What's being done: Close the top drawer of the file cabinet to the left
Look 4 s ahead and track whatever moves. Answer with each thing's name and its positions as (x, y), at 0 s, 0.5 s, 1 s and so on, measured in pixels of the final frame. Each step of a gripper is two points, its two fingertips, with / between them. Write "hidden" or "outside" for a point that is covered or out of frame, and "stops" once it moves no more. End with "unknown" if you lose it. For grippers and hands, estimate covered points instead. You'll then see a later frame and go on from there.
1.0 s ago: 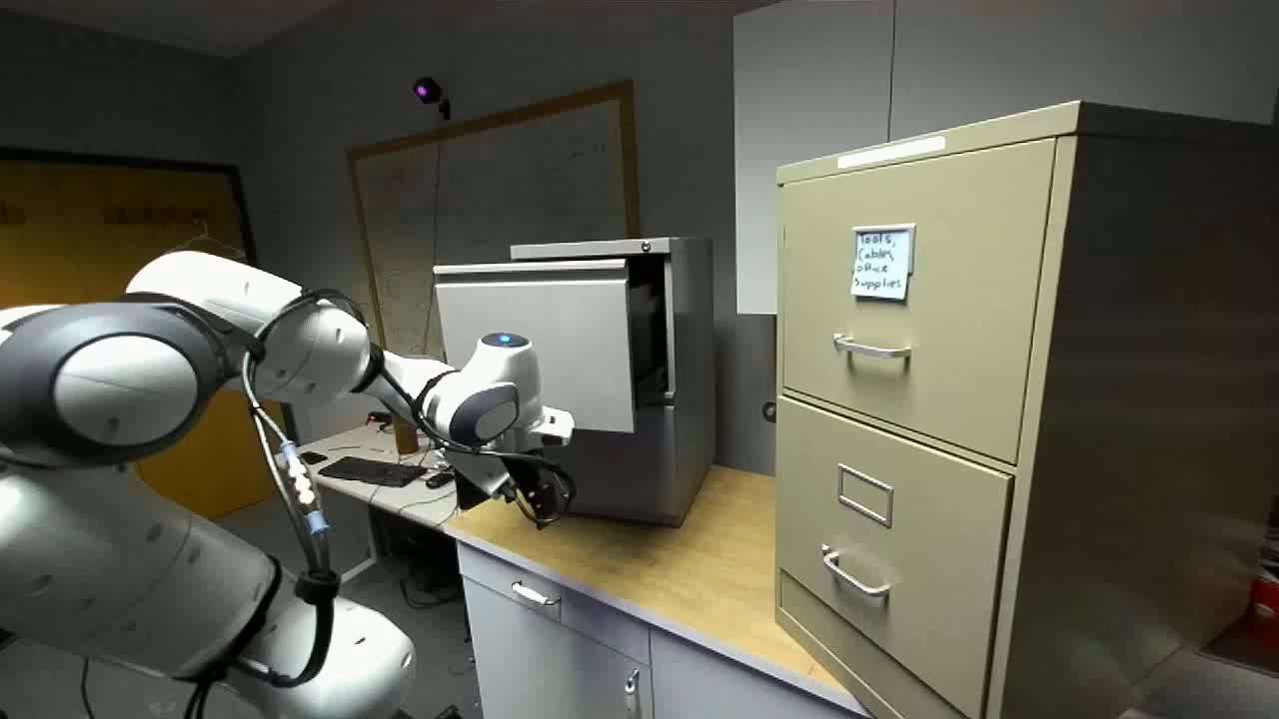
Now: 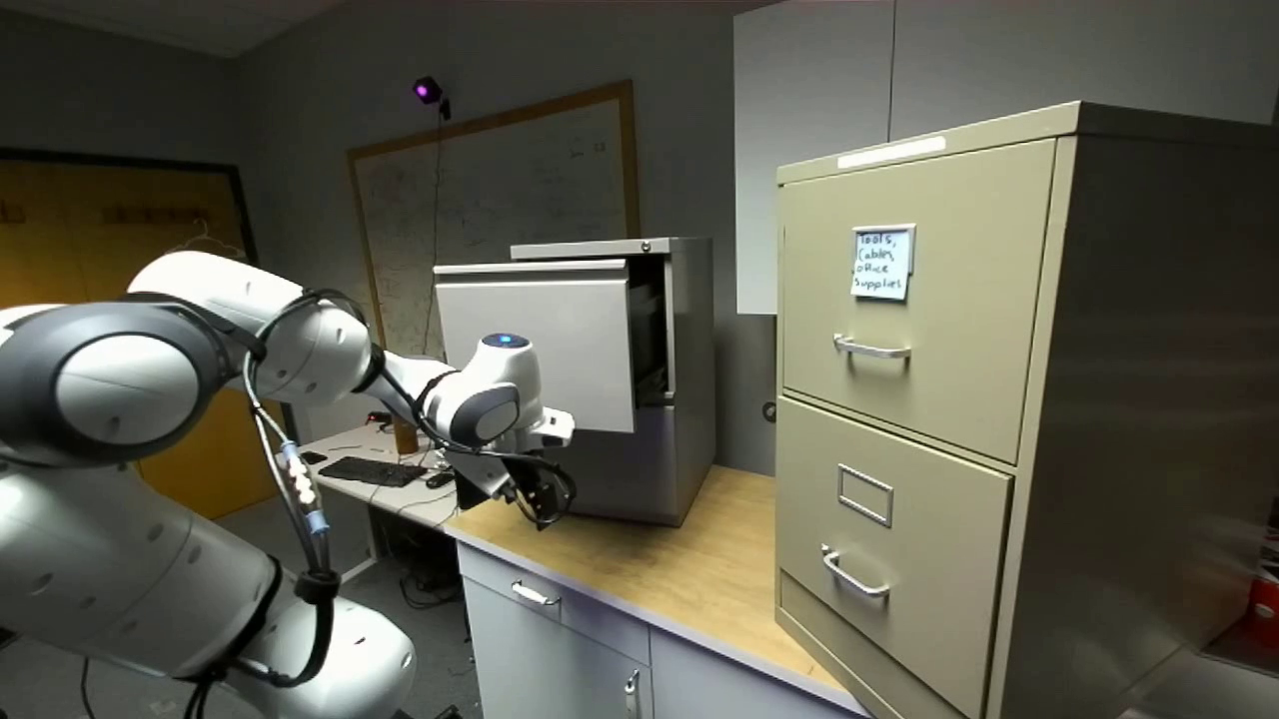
gray file cabinet drawer: (552, 344) (552, 344) (552, 344) (552, 344) (552, 343) (558, 340) (571, 334) (585, 329) (592, 326)
gripper: (542, 526)/(513, 503) (548, 521)/(518, 497) (557, 483)/(525, 463) (549, 420)/(531, 411) (529, 366)/(529, 366) (522, 346)/(521, 346) (535, 337)/(535, 337) (548, 326)/(548, 326) (545, 313)/(544, 313)

